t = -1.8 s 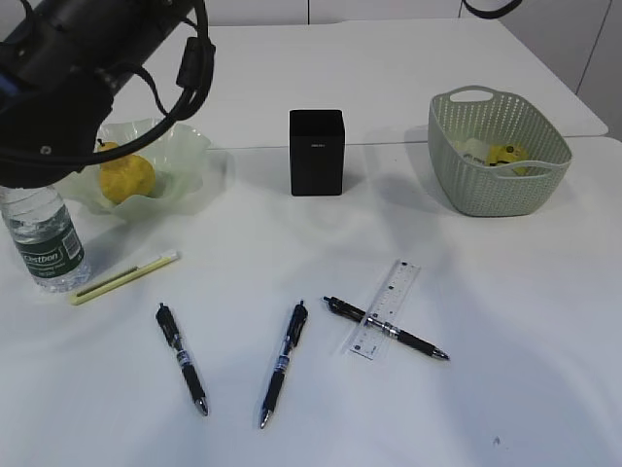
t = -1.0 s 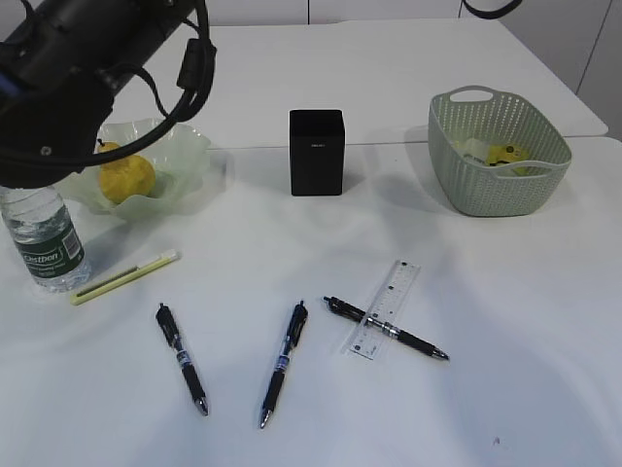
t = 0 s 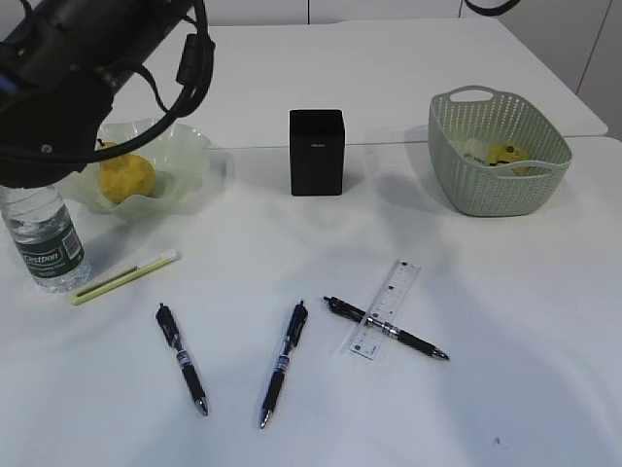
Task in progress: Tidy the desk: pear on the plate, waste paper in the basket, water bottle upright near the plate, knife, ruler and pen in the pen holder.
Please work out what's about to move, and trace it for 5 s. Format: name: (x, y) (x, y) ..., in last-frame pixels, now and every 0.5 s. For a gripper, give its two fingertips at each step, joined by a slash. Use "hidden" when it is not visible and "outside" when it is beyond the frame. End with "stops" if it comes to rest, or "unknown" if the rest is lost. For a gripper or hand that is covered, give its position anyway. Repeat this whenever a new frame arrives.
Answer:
green utility knife: hidden hidden hidden hidden hidden hidden hidden hidden (264, 5) (274, 23) (283, 51)
robot's left gripper: outside outside outside outside outside outside outside outside outside outside (278, 24)/(286, 24)
robot's right gripper: outside outside outside outside (491, 90)/(524, 112) outside outside outside stops

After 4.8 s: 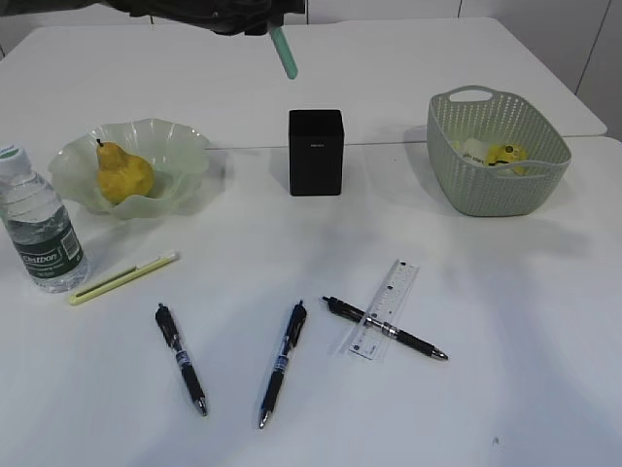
green utility knife: (280, 45) (289, 63) (299, 81) (302, 92) (303, 101) (304, 117) (303, 143) stops
robot's left gripper: (273, 12)/(281, 12) (286, 46)/(294, 46) (294, 62)/(302, 61) (298, 77)/(305, 76) (299, 82)/(306, 82) (297, 86)/(308, 86) (293, 85)/(310, 84) (271, 58)/(290, 59) (228, 71)/(249, 73) (196, 130)/(216, 137) (182, 164)/(198, 171)

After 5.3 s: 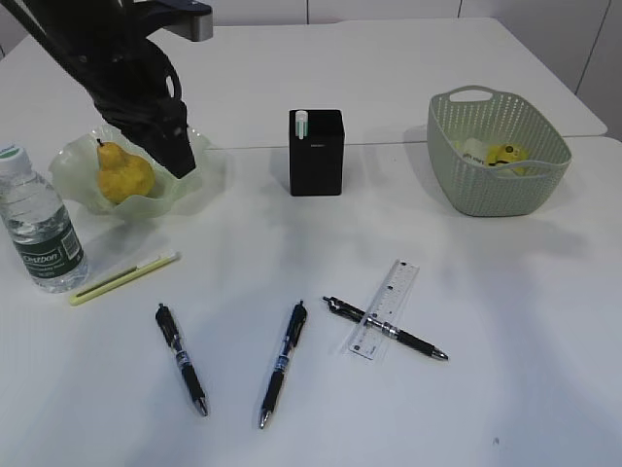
robot's left gripper: (173, 159)/(186, 169) (159, 171)/(170, 180) (157, 178)/(168, 187) (152, 208)/(162, 218) (149, 224)/(158, 234) (131, 229)/(141, 239) (138, 245)/(147, 255) (139, 255)/(149, 264) (139, 259)/(151, 271) (140, 259)/(152, 271) (142, 268)/(154, 281)

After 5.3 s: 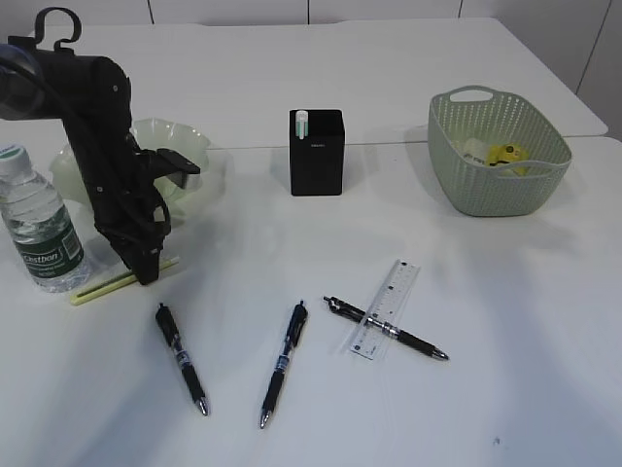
yellow pen-shaped knife: (125, 280) (125, 279) (131, 283) (138, 286) (157, 270) (190, 234) (251, 161) (312, 88) (327, 48) (337, 19) (340, 27)
robot's left gripper: (139, 267)/(150, 279) (140, 266)/(148, 274) (147, 273)/(151, 277) (160, 277)/(165, 281) (169, 277)/(173, 281) (205, 228)/(209, 232) (276, 133)/(281, 135) (321, 71)/(326, 73) (343, 20)/(348, 22) outside outside/(351, 1)

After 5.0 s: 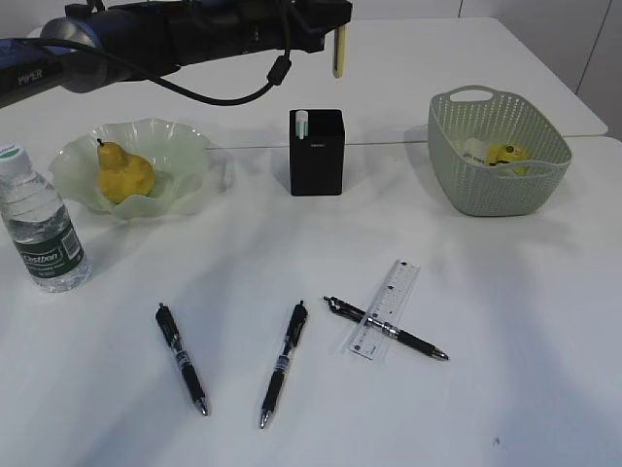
yellow pen-shaped knife: (340, 27) (334, 37) (329, 50) (328, 65) (327, 81) (327, 84) (327, 84) (328, 99) (329, 118) (330, 136) (330, 140)
robot's left gripper: outside/(350, 1) (340, 16)/(345, 19) (334, 31)/(339, 34) (334, 44)/(339, 47) (332, 59)/(337, 61) (332, 62)/(337, 65) (332, 62)/(337, 65) (332, 62)/(337, 65) (332, 62)/(337, 65) (329, 60)/(340, 66) (328, 54)/(339, 60)

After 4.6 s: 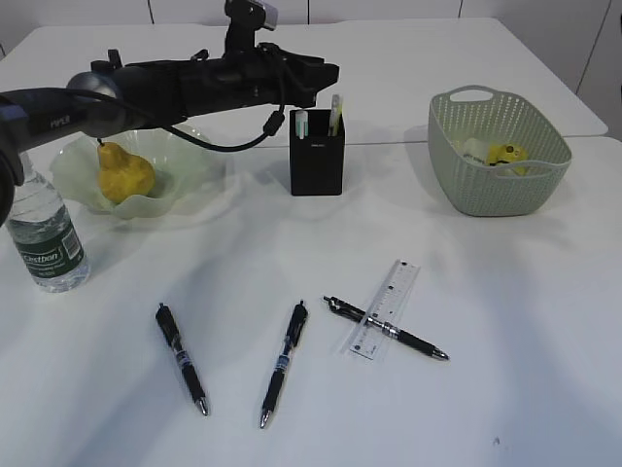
robot's left gripper: (328, 60)/(340, 66) (322, 49)/(334, 53) (284, 42)/(291, 36) (285, 1)/outside (284, 4)/outside (260, 29)/(259, 6) (235, 74)/(239, 64) (204, 90)/(213, 85) (228, 137)/(239, 135) (208, 156)/(221, 154) (188, 198)/(204, 197)
robot's right gripper: outside outside (618, 97)/outside (614, 101)/outside (612, 106)/outside (608, 111)/outside (605, 111)/outside (605, 111)/outside (596, 109)/outside (582, 103)/outside (551, 136)/(598, 150)

